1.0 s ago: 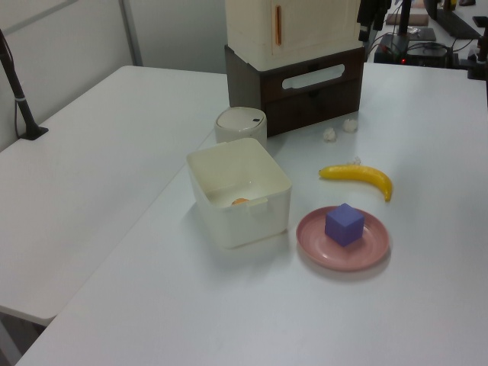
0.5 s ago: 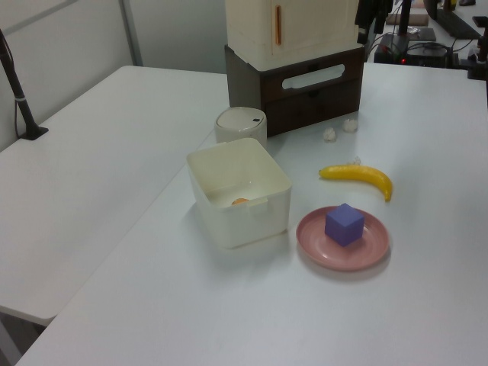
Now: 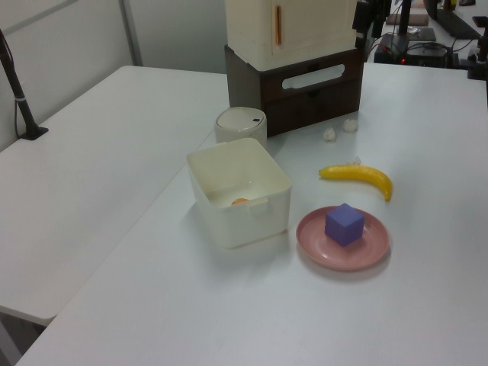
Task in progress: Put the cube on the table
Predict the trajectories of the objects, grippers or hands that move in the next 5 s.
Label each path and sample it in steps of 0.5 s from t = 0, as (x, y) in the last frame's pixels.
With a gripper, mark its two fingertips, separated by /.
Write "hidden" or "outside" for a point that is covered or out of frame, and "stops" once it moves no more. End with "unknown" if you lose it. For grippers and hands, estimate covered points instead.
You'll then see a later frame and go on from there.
gripper: (376, 38)/(360, 47) (373, 40)/(361, 50) (371, 62)/(365, 74) (371, 92)/(369, 106) (366, 122)/(347, 138) (361, 151)/(329, 164) (368, 192)/(337, 210) (364, 207)/(334, 225) (365, 211)/(335, 231) (361, 211)/(332, 230) (355, 216)/(337, 227)

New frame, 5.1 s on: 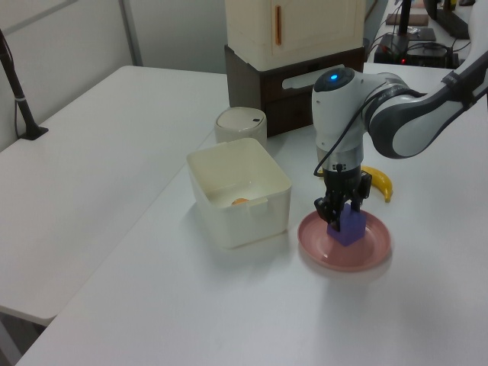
purple cube: (347, 225) (346, 218) (343, 183) (335, 154) (326, 146) (320, 135) (317, 135) (310, 153) (310, 168) stops
yellow banana: (360, 177) (360, 177) (360, 177) (357, 174) (347, 164) (341, 157) stops
small crumpled paper ball: hidden hidden hidden (354, 162) (355, 157) (354, 151) stops
gripper: (355, 216)/(337, 227) (354, 209)/(336, 220) (351, 170)/(331, 178) (347, 151)/(327, 155) (336, 143)/(317, 143) (332, 133)/(314, 132) (328, 131)/(309, 130) (320, 148)/(300, 149) (332, 156)/(300, 159) (346, 138)/(313, 146) (383, 69)/(354, 85)

